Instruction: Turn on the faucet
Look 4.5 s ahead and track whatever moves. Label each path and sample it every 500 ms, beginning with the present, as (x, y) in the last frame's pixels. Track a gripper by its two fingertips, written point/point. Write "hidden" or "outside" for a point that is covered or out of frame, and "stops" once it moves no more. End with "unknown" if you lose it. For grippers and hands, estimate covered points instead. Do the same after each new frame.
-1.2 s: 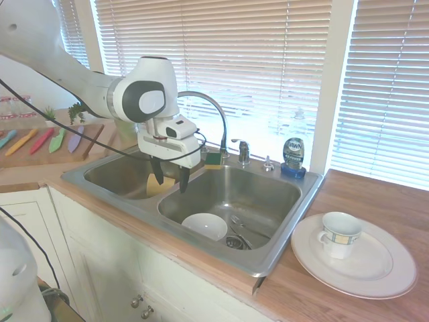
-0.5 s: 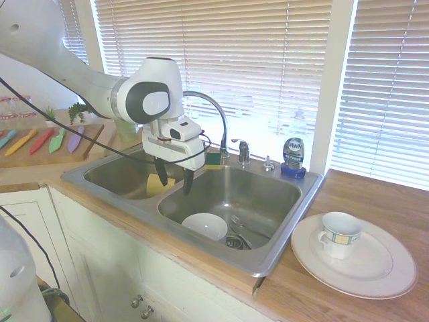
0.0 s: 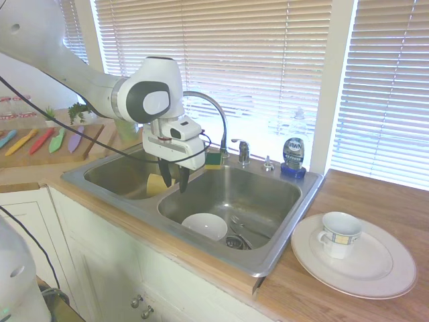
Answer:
gripper: (186, 194)/(170, 187) (185, 190)/(177, 187) (205, 172)/(205, 172) (223, 157)/(223, 157) (229, 153)/(229, 153) (236, 145)/(236, 145) (243, 132)/(243, 132) (241, 133)/(241, 133) (218, 163)/(218, 163) (186, 181)/(186, 181)

